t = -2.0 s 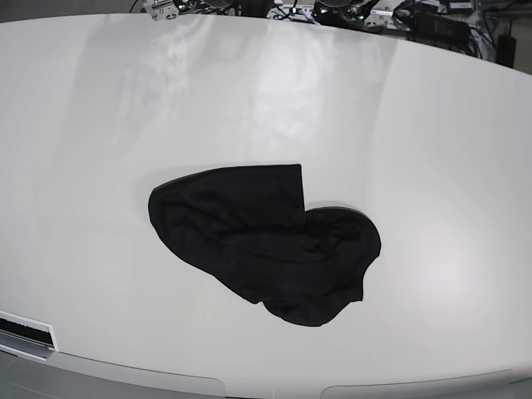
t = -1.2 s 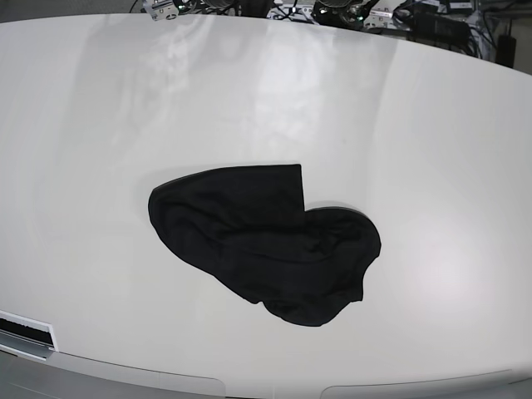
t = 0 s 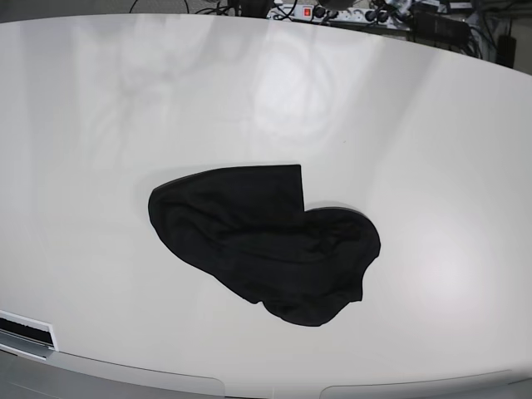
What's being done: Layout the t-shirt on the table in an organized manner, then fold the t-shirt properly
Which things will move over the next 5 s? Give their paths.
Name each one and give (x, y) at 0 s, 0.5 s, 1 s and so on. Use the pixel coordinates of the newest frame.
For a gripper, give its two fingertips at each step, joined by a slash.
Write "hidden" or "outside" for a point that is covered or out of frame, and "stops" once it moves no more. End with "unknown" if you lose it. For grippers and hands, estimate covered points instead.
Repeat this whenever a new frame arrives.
black t-shirt: (268, 239) (268, 239) (268, 239) (268, 239) (274, 236) (298, 222) (301, 219) (301, 218) (300, 213) (293, 207) (267, 193)
robot's left gripper: outside (415, 90)/(415, 90) (422, 139)/(422, 139) (428, 177)/(428, 176) (445, 213)/(444, 213) (417, 222)/(417, 222) (375, 204)/(374, 204) (312, 180)/(312, 179) (312, 161)/(312, 161) (361, 163)/(361, 163) (394, 186)/(394, 186)
robot's right gripper: outside (163, 54)/(162, 55) (189, 170)/(187, 171) (189, 239)/(188, 240) (191, 225)/(190, 225) (343, 150)/(342, 151) (325, 253)/(324, 254) (302, 312)/(301, 313) (267, 261)/(266, 262) (238, 210)/(237, 211) (209, 169)/(208, 169)

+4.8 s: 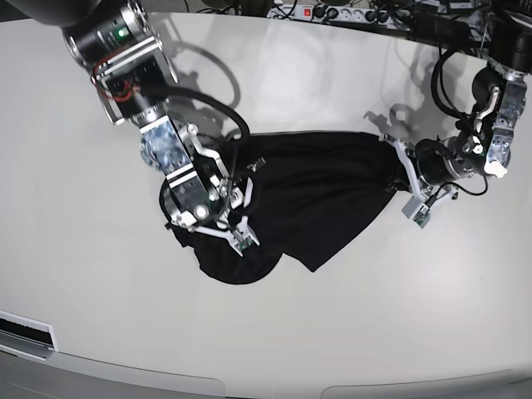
black t-shirt: (273, 198) (260, 186) (252, 179) (252, 179) (252, 180) (251, 182) (252, 184) (253, 185) (243, 191) (264, 204) (266, 222)
robot's left gripper: (390, 184)/(390, 183) (393, 186)/(392, 186) (399, 189)/(384, 179) (401, 189)/(381, 175) (401, 189)/(381, 175) (401, 190)/(381, 176) (379, 175)/(362, 160) (367, 141)/(351, 127) (343, 146)/(333, 132) (393, 224)/(390, 220) (415, 264)/(413, 260)
robot's right gripper: (221, 176)/(220, 177) (169, 194)/(168, 195) (148, 198)/(126, 201) (172, 141)/(158, 150) (189, 128)/(176, 145) (204, 124)/(189, 144) (186, 143)/(184, 145) (192, 169)/(190, 172) (192, 168)/(189, 170) (159, 198)/(157, 200) (144, 214)/(141, 216)

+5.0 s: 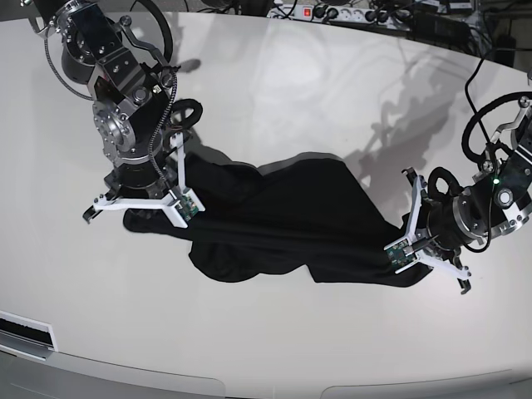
black t-shirt: (266, 222) (242, 222) (218, 223) (218, 223) (215, 222) (225, 244) (246, 281) (183, 217) (179, 216) stops
robot's left gripper: (415, 264)/(413, 260) (428, 309)/(399, 274) (369, 217)/(350, 174) (320, 176)/(293, 145) (320, 213)/(295, 186) (333, 293)/(331, 291) (351, 391)/(350, 388) (371, 260)/(359, 235) (356, 201)/(342, 178) (330, 200)/(312, 183) (346, 228)/(345, 227)
robot's right gripper: (144, 214)/(141, 216) (109, 216)/(106, 217) (77, 205)/(75, 206) (87, 200)/(85, 201) (89, 196)/(86, 198) (90, 207)/(87, 208) (81, 227)/(78, 228) (16, 215)/(13, 216) (41, 210)/(38, 211) (45, 204)/(43, 205) (53, 206)/(50, 207)

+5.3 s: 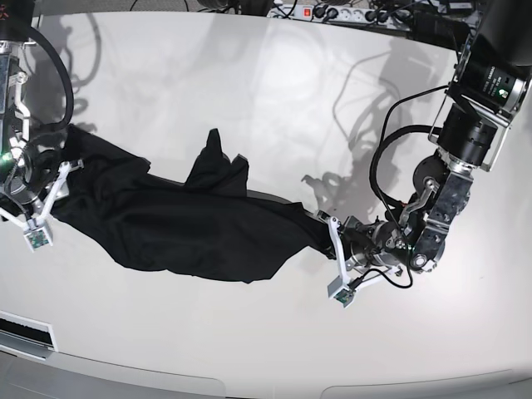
black t-shirt: (179, 217) (179, 217) (178, 217) (175, 216) (173, 215) (173, 215) (174, 217) (178, 222) (185, 229) (186, 233) (179, 219)
robot's left gripper: (342, 253)/(342, 253) (343, 253)/(343, 252) (343, 252)/(342, 252) (342, 243)/(342, 243) (341, 243)/(341, 242) (342, 243)/(342, 242) (342, 243)/(341, 243) (340, 242)/(339, 242) (349, 307)/(349, 306) outside (348, 241)/(348, 241)
robot's right gripper: (64, 203)/(39, 212) (88, 192)/(64, 203) (24, 207)/outside (52, 203)/(26, 213) (119, 129)/(98, 149) (111, 128)/(83, 148) (121, 142)/(95, 158) (112, 155)/(110, 156) (45, 228)/(43, 230) (13, 257)/(11, 258) (73, 137)/(71, 139)

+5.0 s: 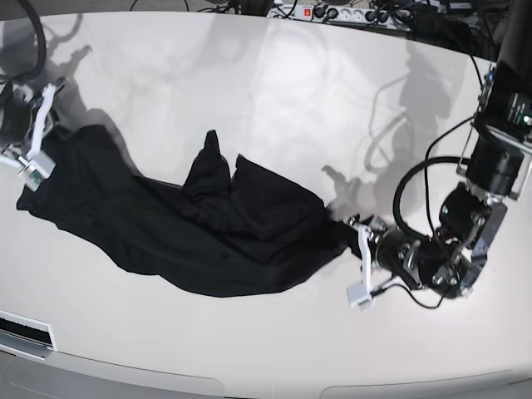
black t-shirt: (179, 219) (163, 234) (135, 262) (136, 233) (138, 234) (141, 228) (146, 220) (154, 210) (175, 198) (197, 186) (218, 170)
robot's left gripper: (348, 241)/(348, 241) (367, 256)/(366, 256) outside (327, 283)/(326, 282) (248, 272)/(231, 253) (228, 222)/(218, 213) (230, 175)/(230, 175) (326, 163)/(326, 163) (313, 175)/(313, 174) (254, 184)/(254, 184) (316, 125)/(315, 125)
robot's right gripper: (73, 137)/(71, 139) (48, 221)/(46, 223) outside (33, 214)/(31, 215) (49, 191)/(47, 192) (49, 190)/(47, 191) (47, 188)/(45, 190) (44, 188)/(42, 189) stops

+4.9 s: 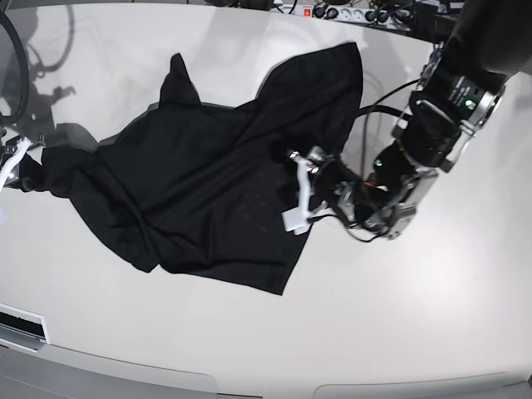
black t-shirt: (214, 173) (228, 162) (228, 162) (231, 160) (248, 147) (259, 140) stops
robot's left gripper: (299, 138)/(298, 138) (341, 134)/(341, 134) (272, 211)/(271, 211) (264, 171)/(264, 171) (324, 145)/(324, 145) (342, 214)/(337, 206) (358, 244)/(344, 225) (354, 149)/(349, 142) (377, 211)/(369, 198) (366, 249)/(355, 227) (359, 231)/(350, 209)

